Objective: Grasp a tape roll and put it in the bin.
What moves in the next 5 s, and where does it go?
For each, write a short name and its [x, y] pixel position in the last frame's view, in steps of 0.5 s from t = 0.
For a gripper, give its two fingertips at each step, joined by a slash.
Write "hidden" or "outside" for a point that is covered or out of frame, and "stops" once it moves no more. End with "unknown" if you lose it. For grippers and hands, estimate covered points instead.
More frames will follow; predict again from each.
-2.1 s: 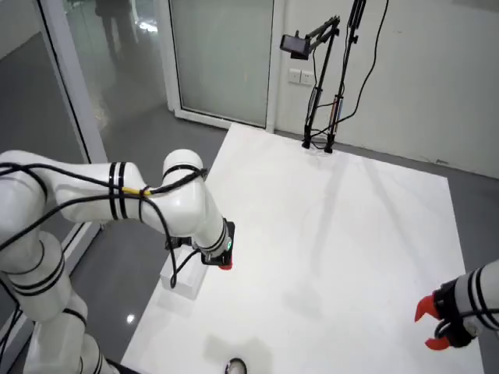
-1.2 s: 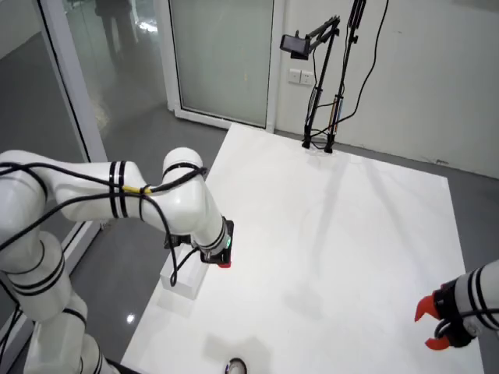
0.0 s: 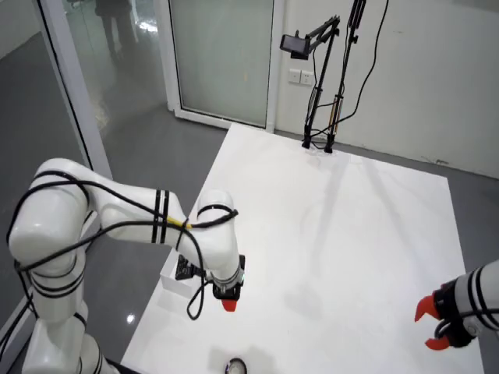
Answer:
black tape roll: [236, 369] [236, 369] [236, 369] [236, 369] [236, 369] [236, 369] [237, 369] [240, 369] [240, 361] [233, 334] [218, 296]
gripper: [234, 284]/[230, 310] [238, 309]/[235, 337] [240, 327]/[237, 356] [236, 338]/[233, 371] [236, 340]/[233, 372] [238, 343]/[235, 372] [243, 347]/outside [244, 364]/[244, 365] [244, 356]/[244, 357] [235, 322]/[235, 323] [219, 283]/[219, 284]

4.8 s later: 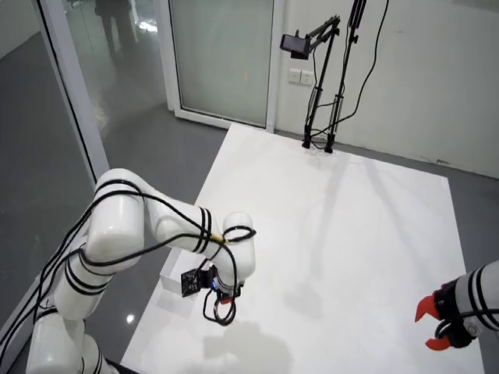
black tape roll: [225, 312] [208, 275] [192, 254] [185, 248] [188, 253] [191, 258] [193, 261] [193, 262] [193, 262] [193, 262] hidden
gripper: [226, 299]/[226, 300] [208, 261]/[208, 261] [189, 237]/[189, 238] [185, 241]/[185, 242] [188, 248]/[188, 249] [193, 252]/[194, 253] [191, 249]/[195, 261] [190, 245]/[190, 245] [197, 229]/[197, 229] [215, 237]/[215, 237] [225, 269]/[225, 269]

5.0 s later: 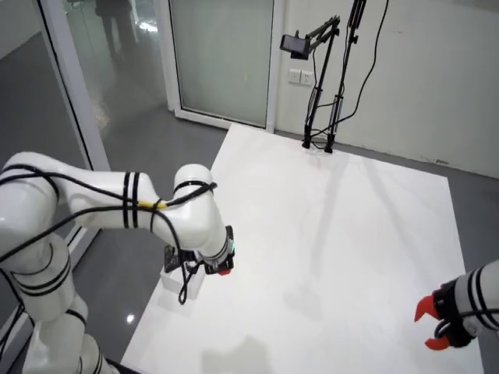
gripper: [225, 269]/[225, 269] [227, 291]/[227, 291] [227, 295]/[227, 296] [227, 296]/[227, 296] [226, 290]/[226, 291] [226, 284]/[226, 285] [225, 279]/[225, 279] [223, 268]/[223, 269] stops

